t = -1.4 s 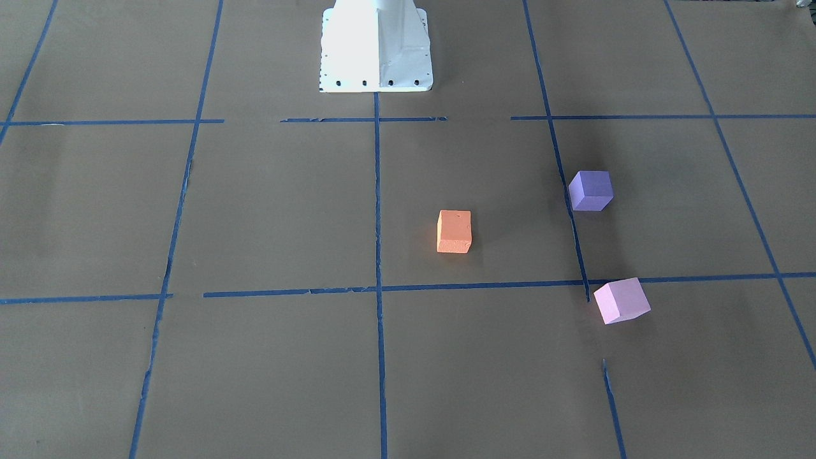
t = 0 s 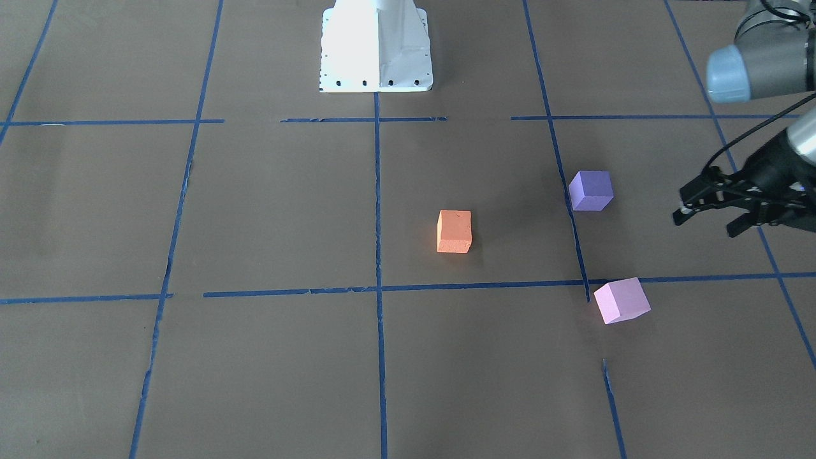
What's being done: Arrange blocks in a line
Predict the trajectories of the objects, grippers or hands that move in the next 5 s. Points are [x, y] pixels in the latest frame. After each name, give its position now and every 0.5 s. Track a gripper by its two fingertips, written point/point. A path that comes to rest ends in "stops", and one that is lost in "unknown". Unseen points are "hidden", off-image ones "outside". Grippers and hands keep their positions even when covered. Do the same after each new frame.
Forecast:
orange block: [454, 231] [454, 231] [454, 231] [454, 231] [454, 231] [499, 229] [561, 227] [598, 228] [600, 233] stops
robot's left gripper: [729, 233]/[678, 221] [566, 243]/[516, 234] [500, 237]/[454, 236] [473, 234]/[429, 235] [469, 232]/[427, 233] [474, 233]/[447, 233] [565, 224]/[540, 225] [609, 230]/[584, 230] [615, 236]/[581, 237] [674, 240]/[628, 240] outside/[805, 219]

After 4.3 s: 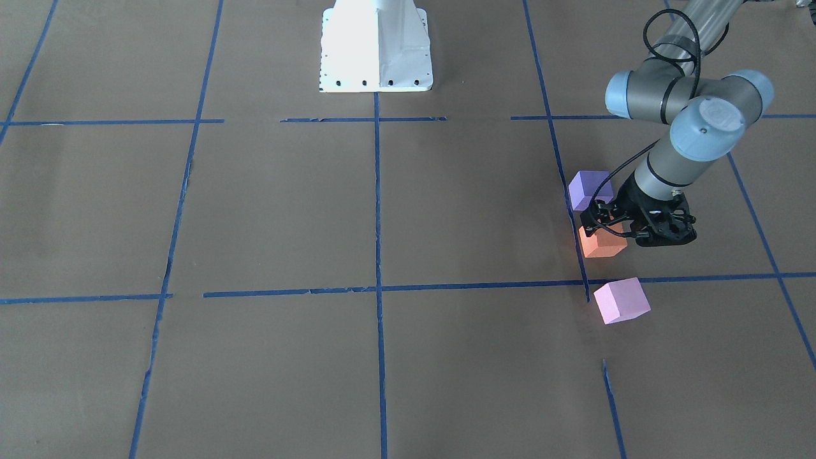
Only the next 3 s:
robot's left gripper: [632, 235]/[589, 236] [779, 240]/[724, 237] outside outside stops

